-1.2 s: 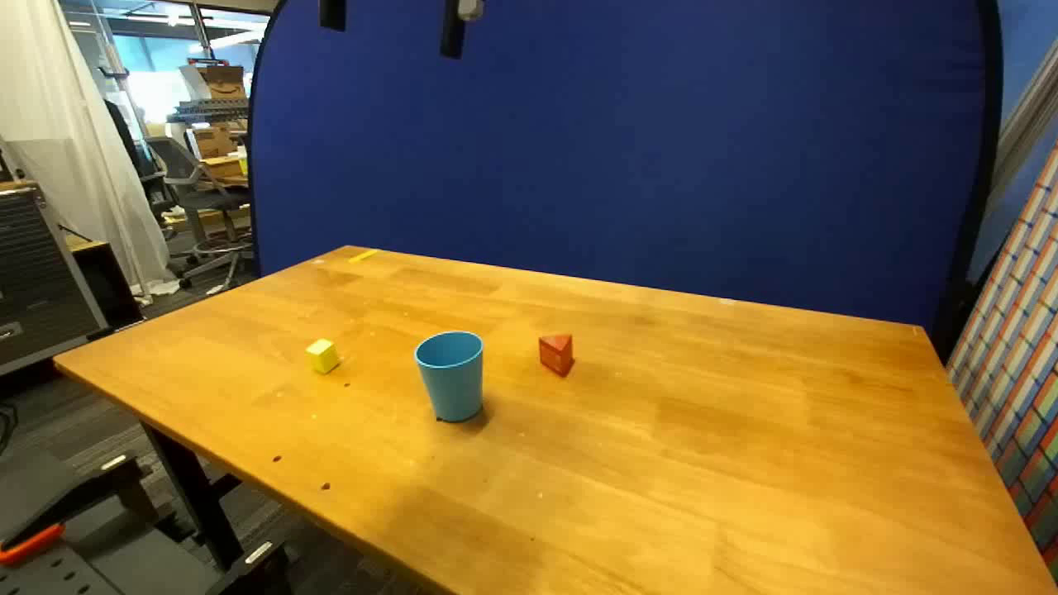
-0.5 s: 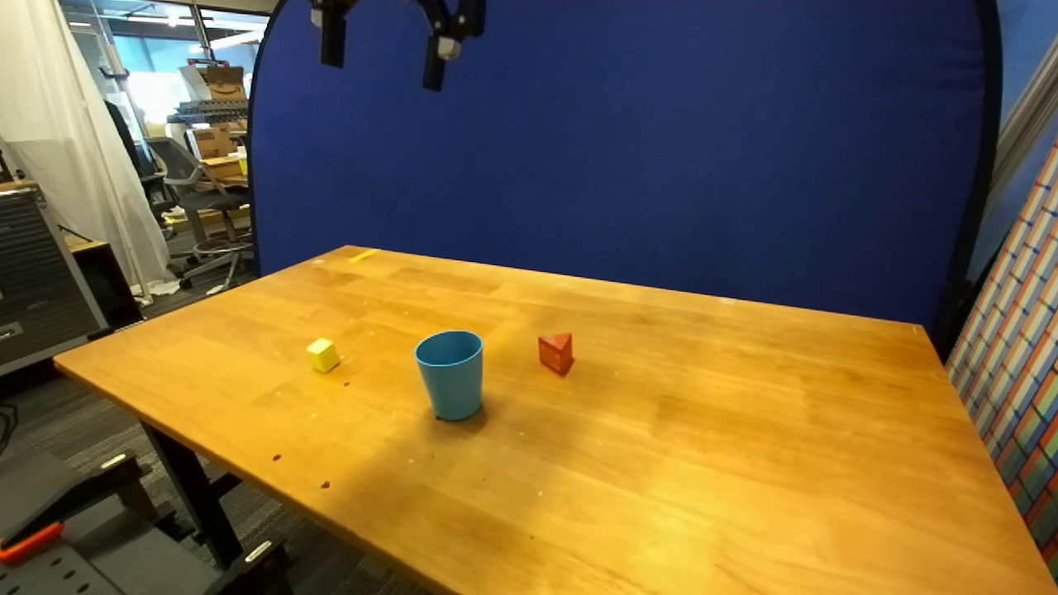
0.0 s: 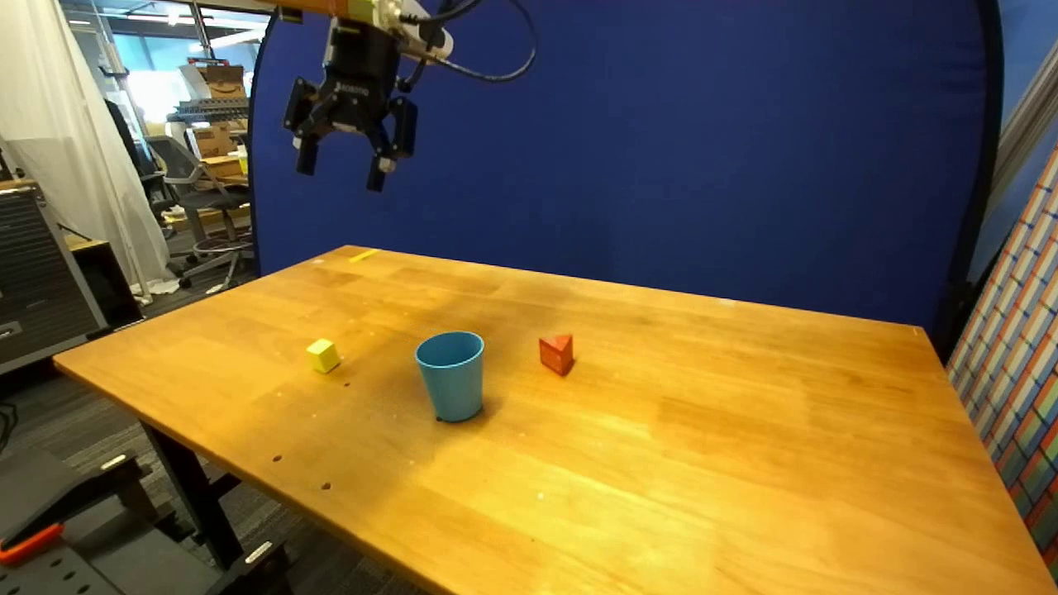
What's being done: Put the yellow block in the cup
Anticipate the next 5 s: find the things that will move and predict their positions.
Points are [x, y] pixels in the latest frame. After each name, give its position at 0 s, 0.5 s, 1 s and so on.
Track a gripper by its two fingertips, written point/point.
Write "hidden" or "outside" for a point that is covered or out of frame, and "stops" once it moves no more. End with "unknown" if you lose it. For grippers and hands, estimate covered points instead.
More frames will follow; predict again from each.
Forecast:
yellow block: [322, 355] [322, 355] [322, 355] [322, 355] [322, 355] [325, 355] [327, 355] [387, 303] [435, 274] [438, 297] [431, 312]
gripper: [374, 191]/[309, 176] [371, 273]/[318, 258] [365, 313]/[316, 298] [362, 340]/[316, 328] [350, 349]/[310, 338] [332, 353]/[311, 347] [327, 351]/[311, 347] [383, 297]/[368, 293] [437, 262]/[423, 257] [433, 296]/[422, 288] [417, 315]/[409, 305]

